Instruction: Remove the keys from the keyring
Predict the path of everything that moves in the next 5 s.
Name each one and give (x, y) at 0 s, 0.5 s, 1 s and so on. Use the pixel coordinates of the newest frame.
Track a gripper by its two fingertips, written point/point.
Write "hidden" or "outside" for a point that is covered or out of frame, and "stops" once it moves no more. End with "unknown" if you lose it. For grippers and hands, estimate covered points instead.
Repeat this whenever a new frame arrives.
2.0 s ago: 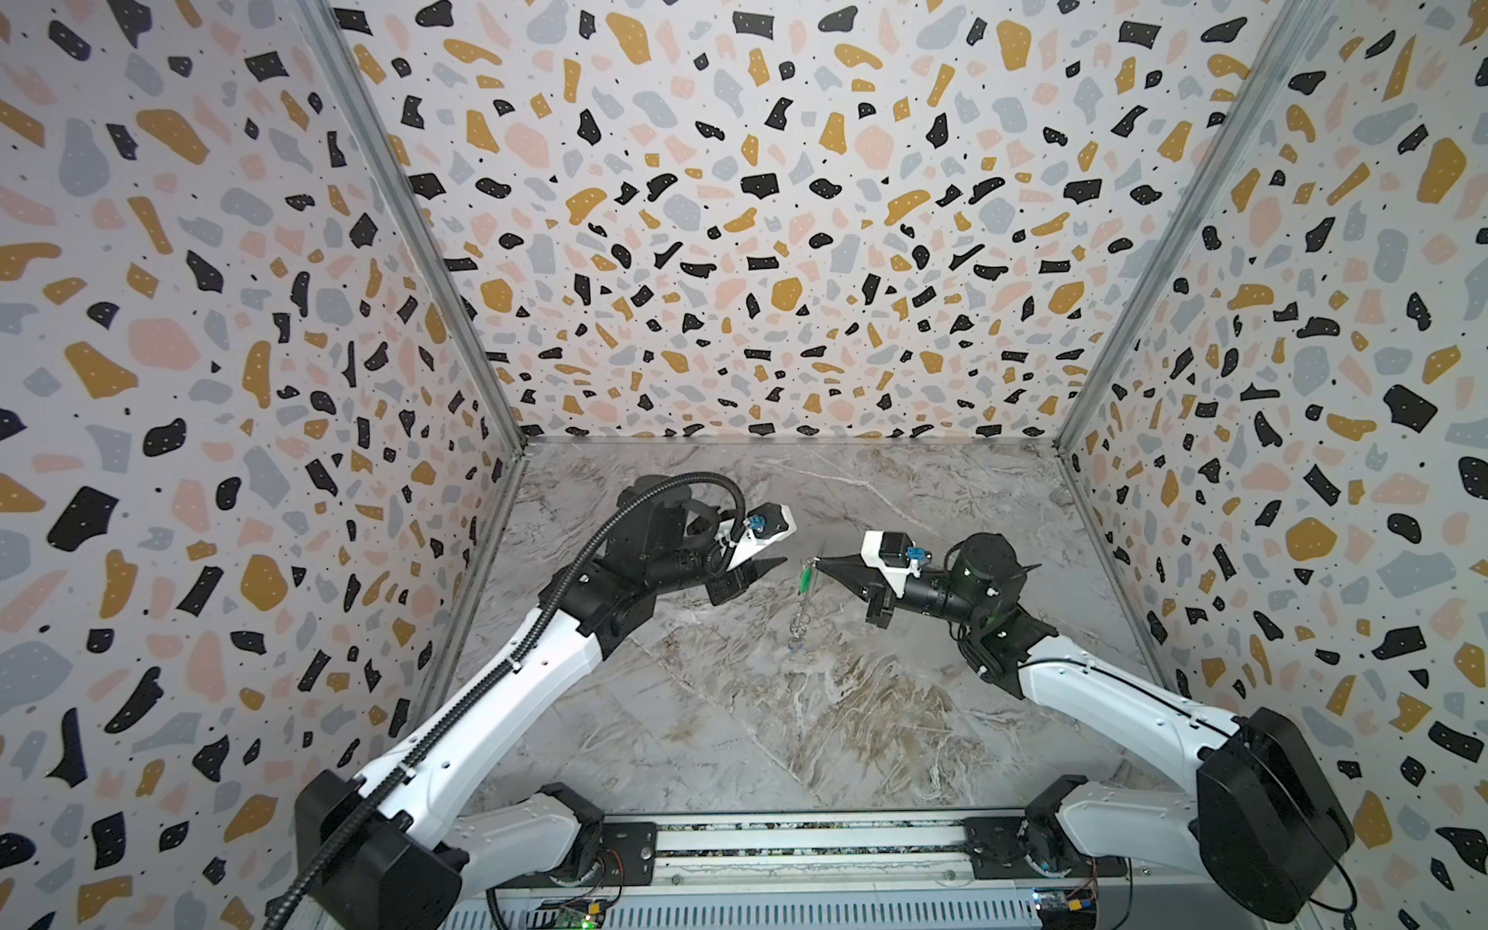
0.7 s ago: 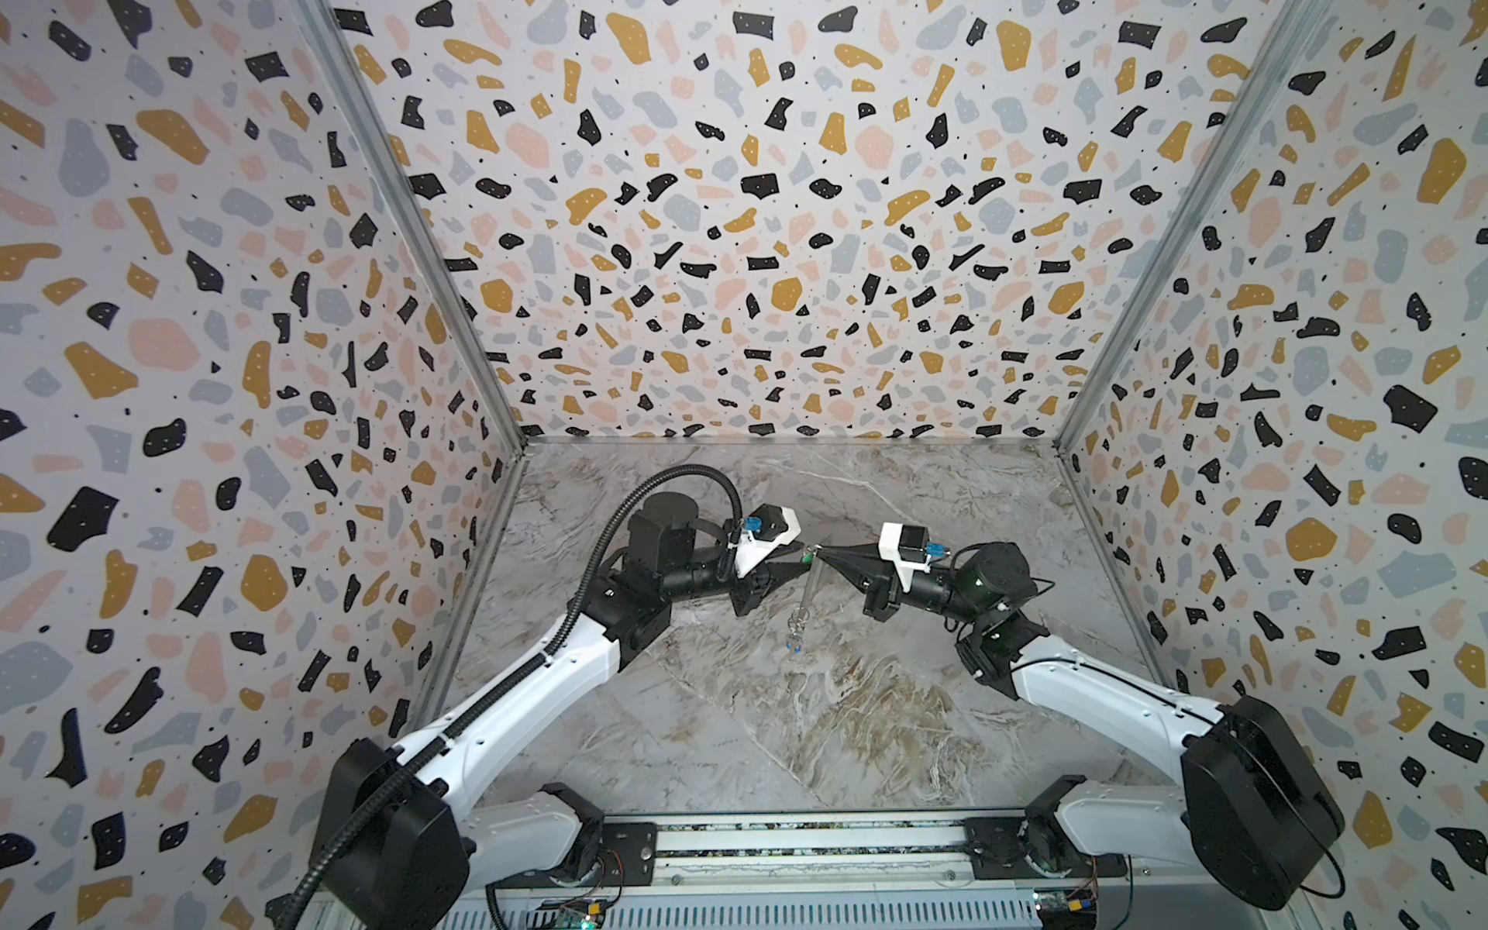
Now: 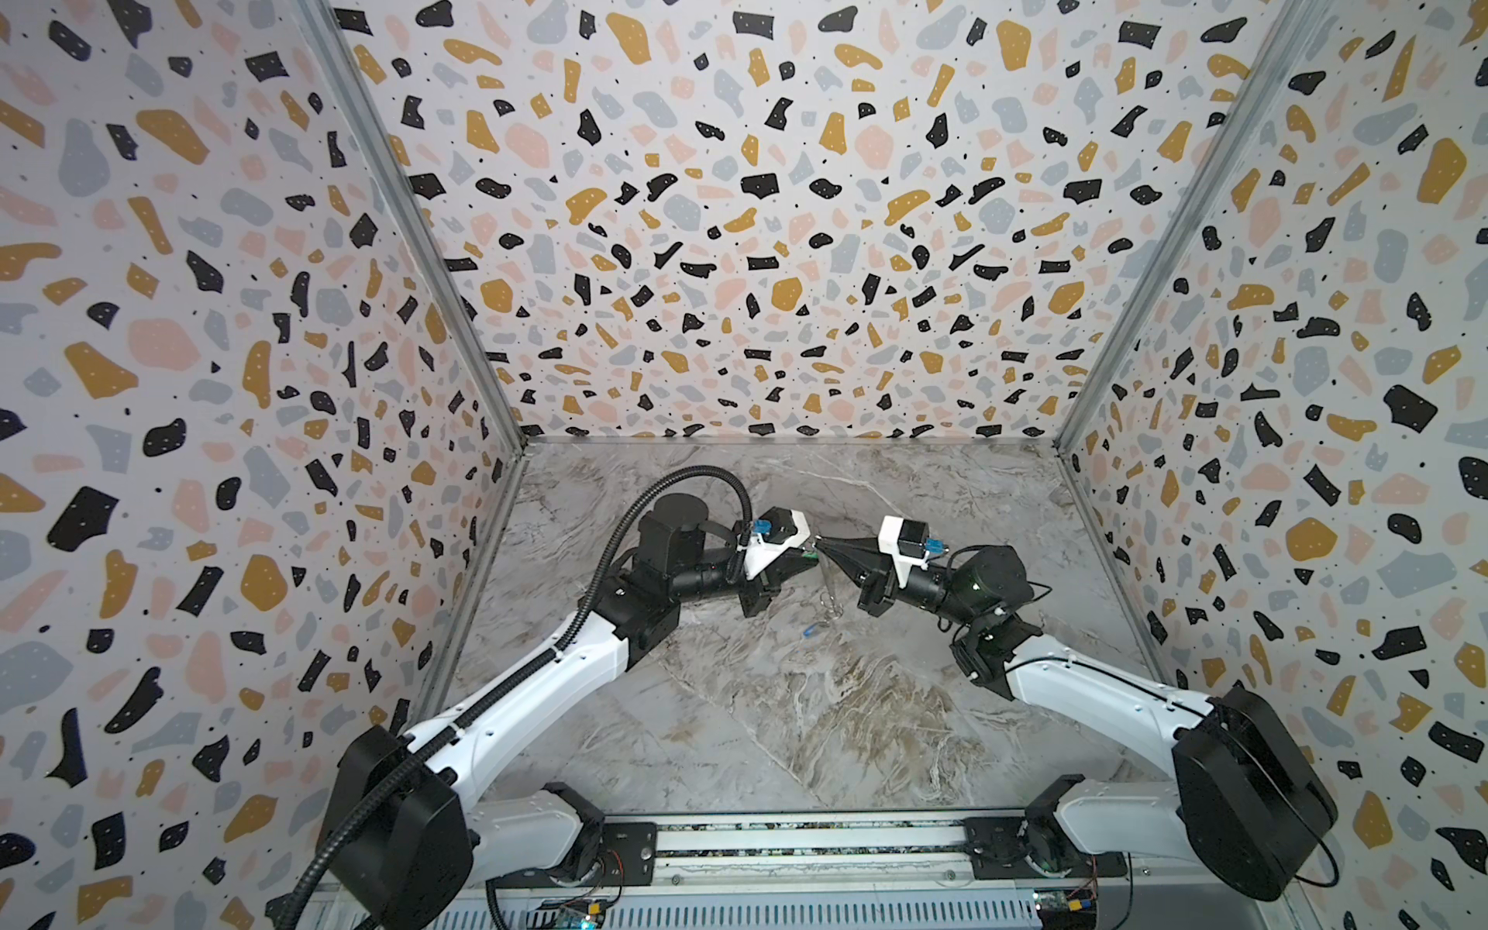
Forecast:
flat metal keyring: (828, 586) (825, 586) (815, 592) (810, 596) (814, 597) (801, 593) (799, 594) (804, 599) stops
robot's left gripper: (815, 558)/(816, 560) (809, 555)/(815, 574) (792, 538)/(798, 554) (802, 546)/(806, 558) (808, 557)/(808, 558) (801, 547)/(801, 548) (800, 562)/(801, 563) (802, 568)/(802, 568) (802, 561)/(803, 569) (777, 536)/(789, 568) (789, 551)/(802, 583)

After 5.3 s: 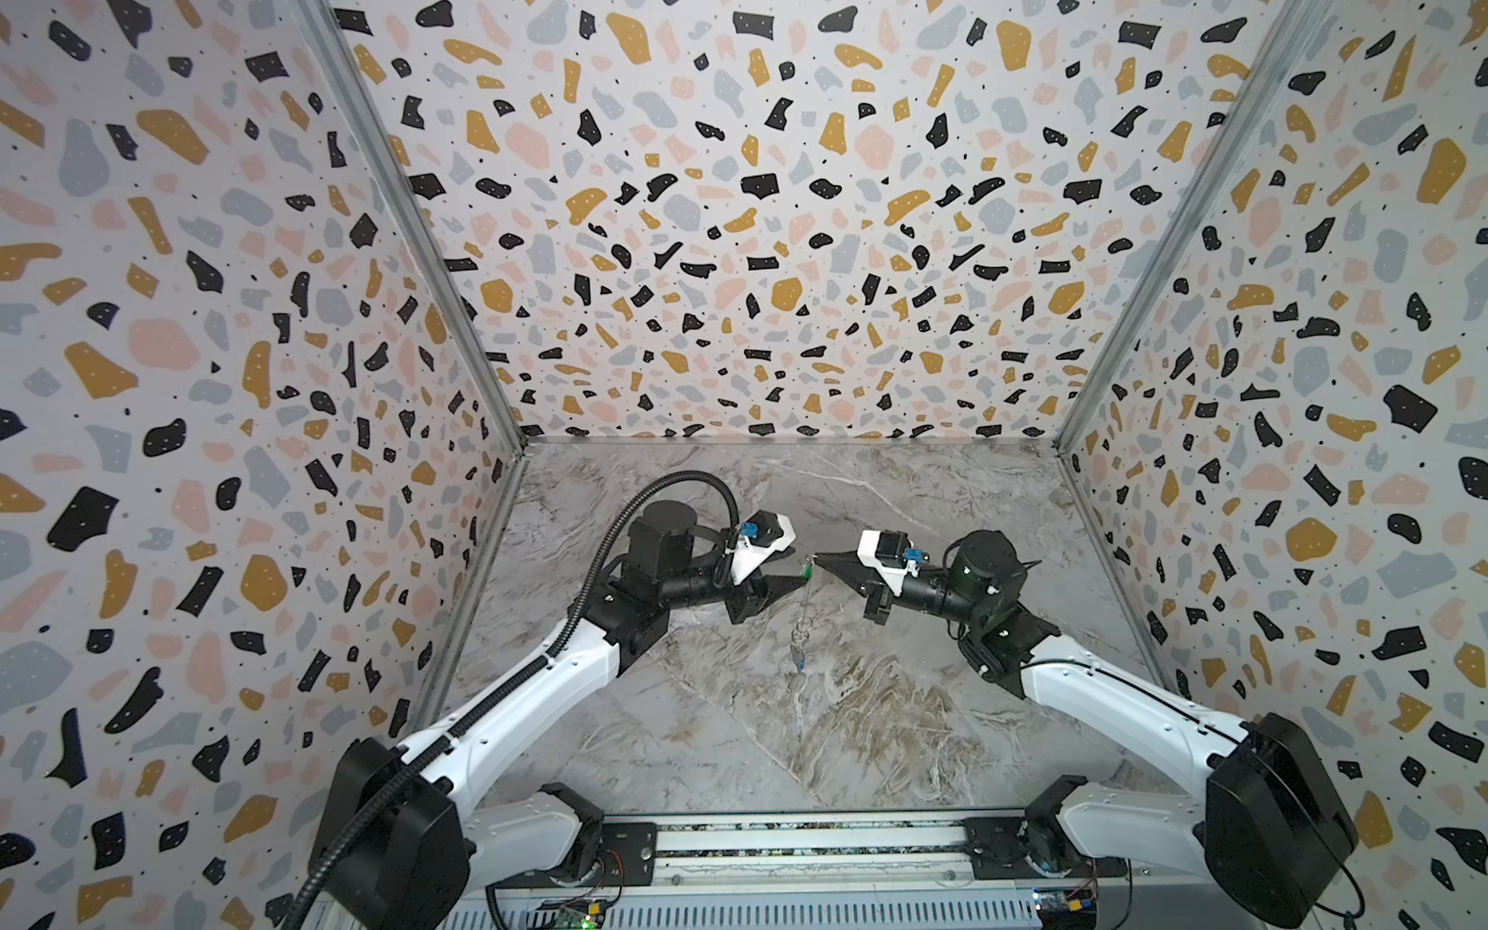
key with green tag: (807, 572) (805, 569) (801, 561) (803, 557) (806, 558) (783, 570) hidden (739, 602) stops
key with blue tag: (797, 656) (803, 652) (811, 646) (821, 638) (822, 633) (825, 634) (857, 639) (882, 640) (884, 644) (870, 646) (860, 646)
flat metal keyring: (809, 602) (811, 598) (814, 592) (819, 588) (821, 585) (832, 585) (869, 589) (880, 589) (855, 604) (824, 612) (814, 608)
robot's left gripper: (792, 551)/(804, 578) (798, 552)/(806, 572) (805, 561)/(809, 572) (812, 570)/(812, 571) (817, 572)/(818, 574) (782, 563)/(782, 564) (754, 602)/(755, 602) (722, 595)/(740, 598) (692, 545)/(723, 551) (697, 538)/(728, 547) (722, 514)/(750, 527)
robot's right gripper: (815, 558)/(815, 558) (815, 555)/(815, 555) (815, 549)/(815, 549) (811, 546)/(812, 546) (812, 543)/(812, 542) (833, 542)/(834, 542) (884, 545)/(885, 545) (891, 556)/(891, 556) (827, 576)/(827, 576) (780, 580)/(781, 579) (796, 551)/(806, 535)

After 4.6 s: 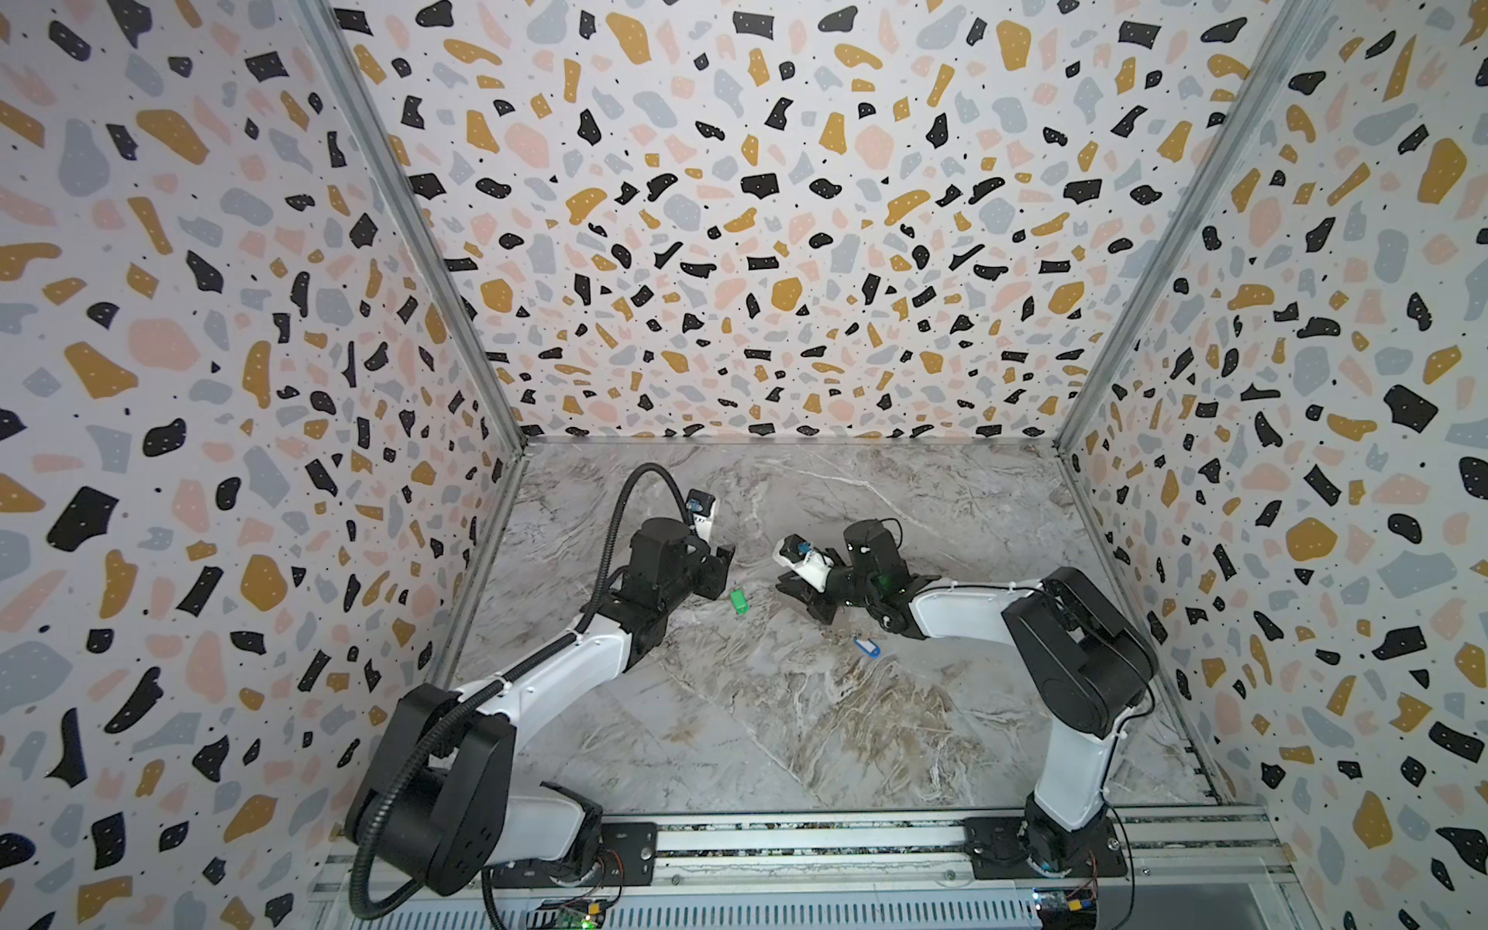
robot's left gripper: (700, 538)/(730, 549) (730, 513)/(757, 527) (788, 547)/(806, 570) (808, 585)/(808, 599) (824, 623)/(821, 634) (835, 622)/(833, 635) (841, 621)/(838, 635) (838, 630)/(837, 636) (839, 634)/(838, 635) (840, 633)/(840, 633) (847, 611)/(847, 612)
robot's right gripper: (777, 582)/(780, 576) (814, 540)/(826, 524) (845, 600)/(855, 587) (880, 590)/(896, 579) (911, 578)/(929, 568) (909, 582)/(926, 571) (907, 584)/(924, 573) stops

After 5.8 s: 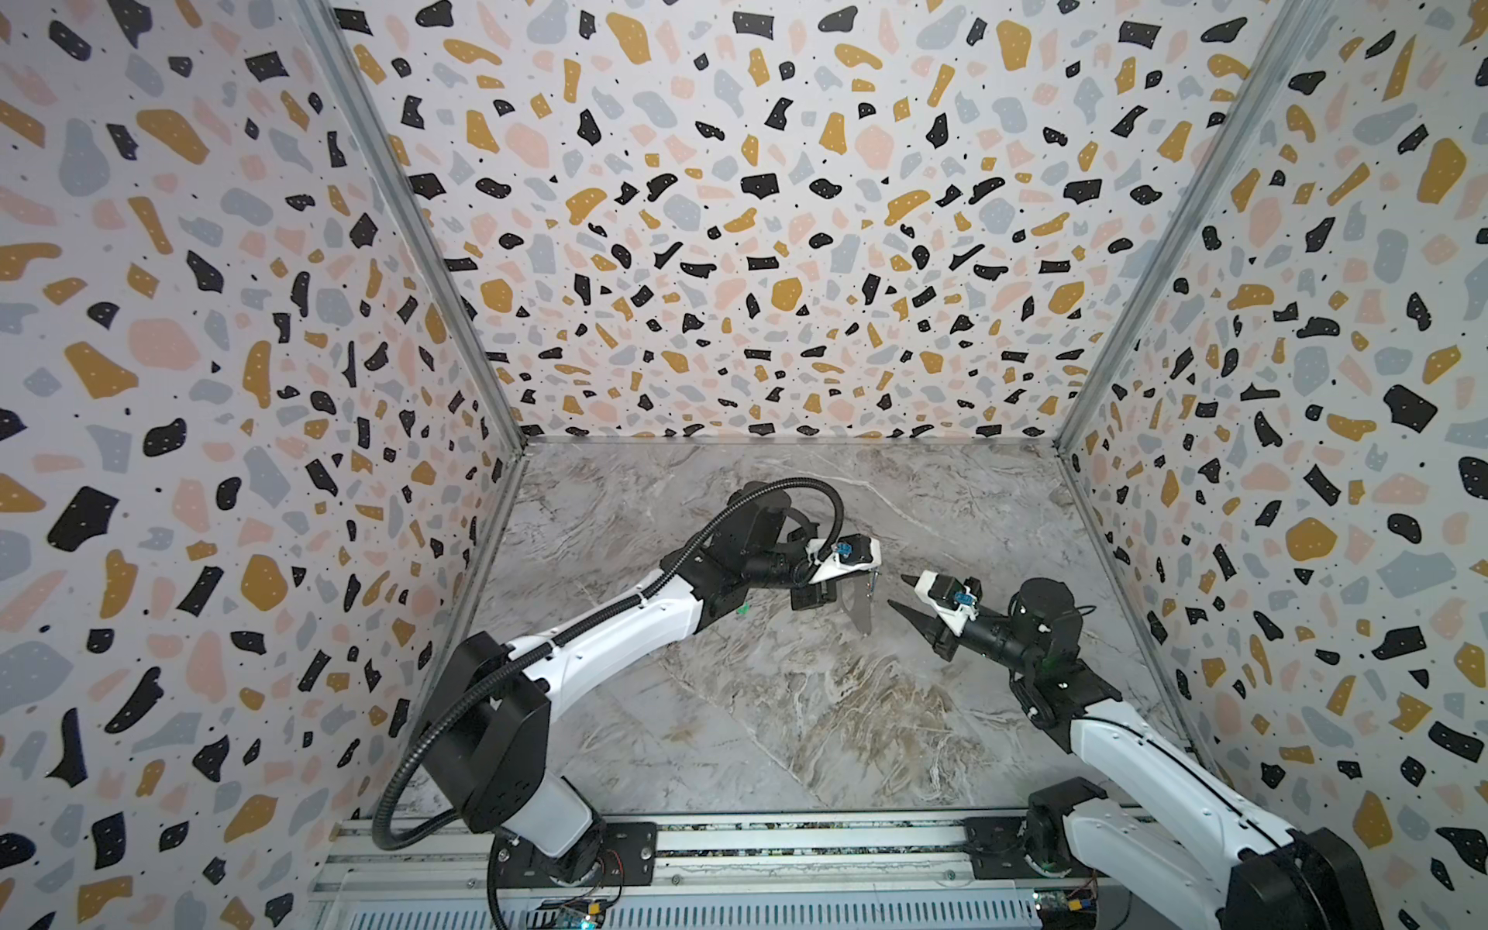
key with blue tag: (872, 584) (875, 580) (877, 575) (878, 569) (877, 567) (877, 565) stops
robot's left gripper: (866, 569)/(866, 570) (867, 563)/(867, 563) (868, 554)/(868, 554) (870, 550)/(870, 550) stops
robot's right gripper: (888, 601)/(900, 579) (888, 585)/(899, 562) (877, 581)/(890, 554) (872, 579)/(884, 552) (873, 570)/(882, 552) stops

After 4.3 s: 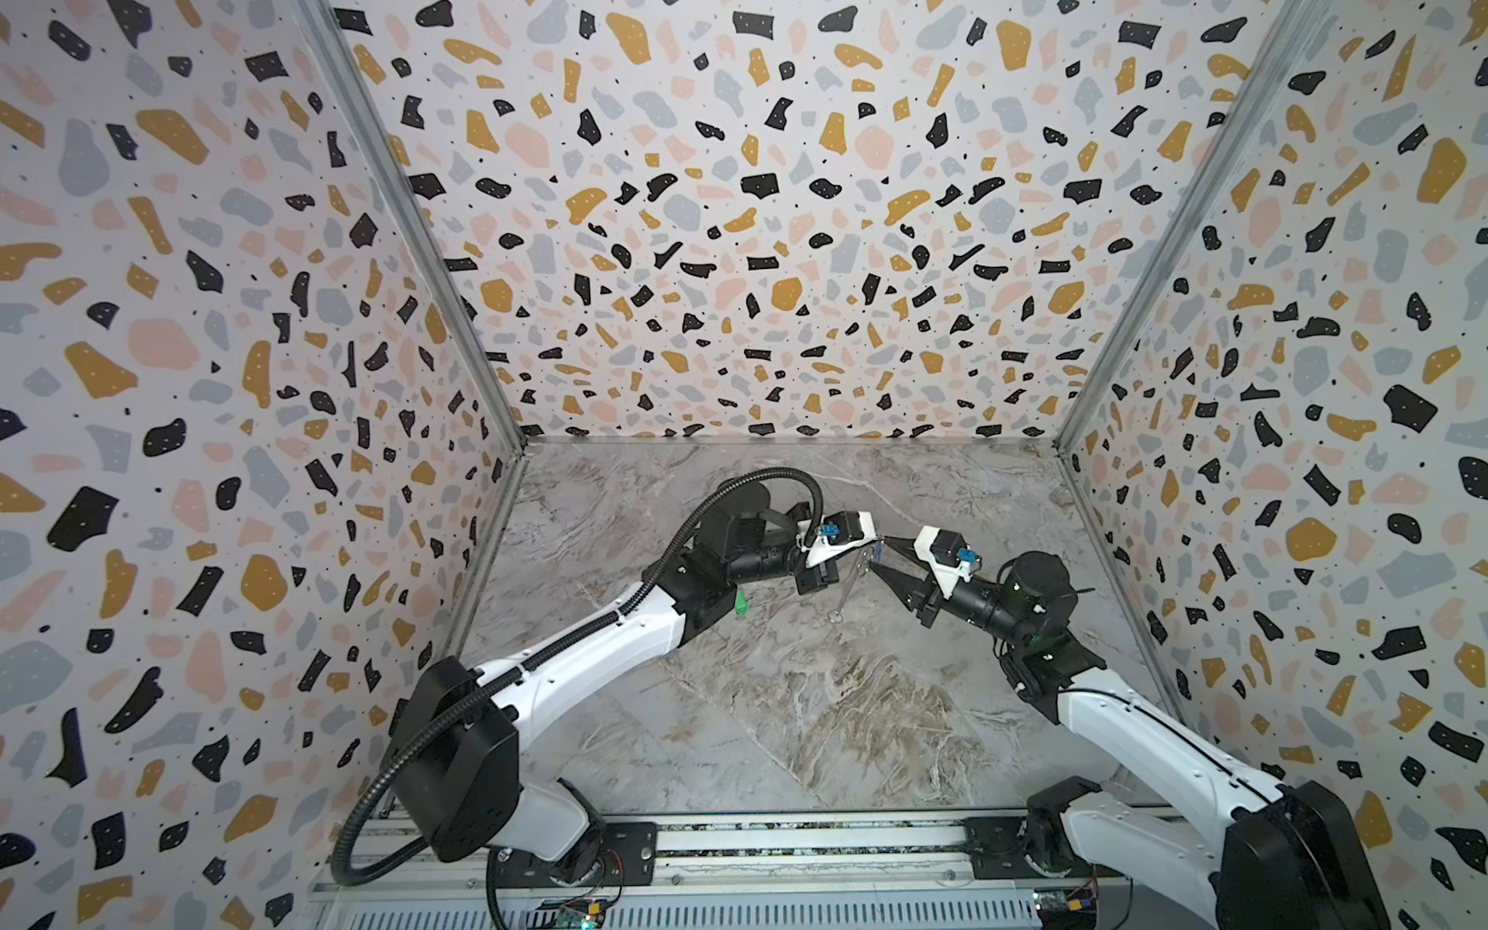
key with blue tag: (874, 553) (874, 553) (876, 553) (875, 552) (876, 551) (879, 547) (881, 540) (881, 549) (886, 546) (890, 537) (890, 528)
flat metal keyring: (851, 579) (849, 577) (850, 577) (859, 578) (863, 577) (863, 575) (867, 568) (870, 579) (872, 574) stops
robot's right gripper: (869, 564)/(882, 541) (870, 559)/(881, 541) (869, 562)/(876, 548) (869, 560)/(876, 545) (870, 552)/(877, 537) (870, 544)/(878, 529) (870, 538)/(878, 522) (885, 547)/(895, 518) (906, 546)/(914, 524) (887, 557)/(895, 535) (893, 544)/(903, 525)

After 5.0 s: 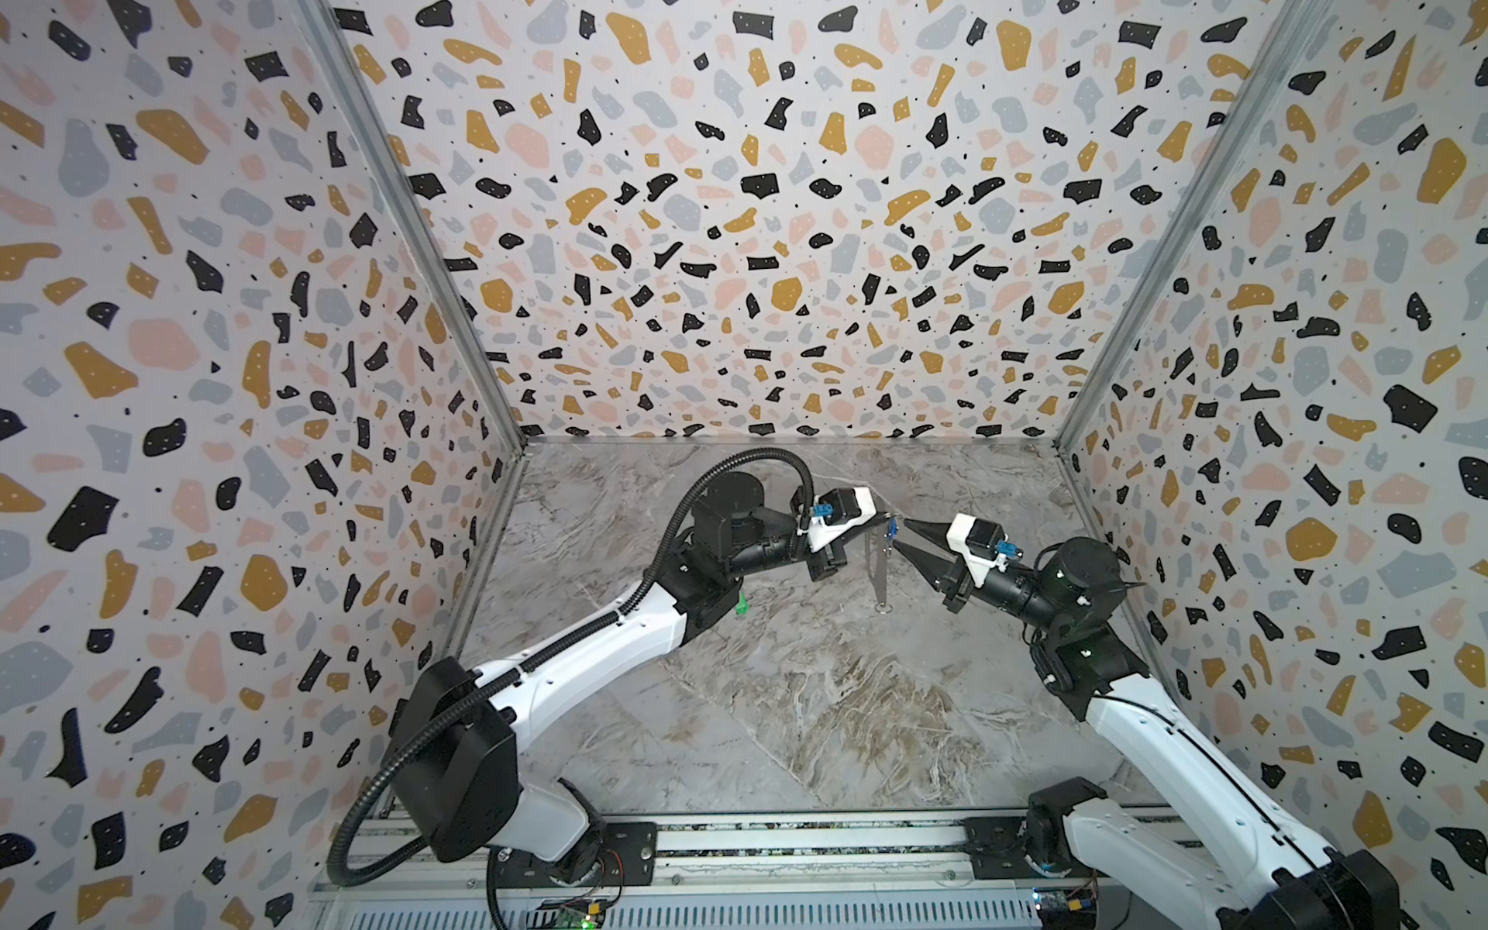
key with blue tag: (890, 528) (895, 523) (893, 514) (894, 510) (896, 506) (897, 502) (883, 500) (877, 505) stops
robot's left gripper: (884, 515)/(884, 515) (884, 514)/(885, 514) (884, 513)/(884, 513) (881, 503)/(881, 503) (881, 505)/(881, 505) (875, 505)/(884, 524) (853, 516)/(863, 537) (855, 517)/(864, 536) (864, 525)/(870, 538) (852, 527)/(859, 545) (844, 521)/(852, 541)
robot's right gripper: (892, 543)/(902, 525) (891, 528)/(898, 516) (895, 517)/(895, 516) (888, 515)/(889, 514) (898, 505)/(900, 504) (894, 504)/(895, 502) (883, 500)/(884, 499) (876, 505)/(878, 504) stops

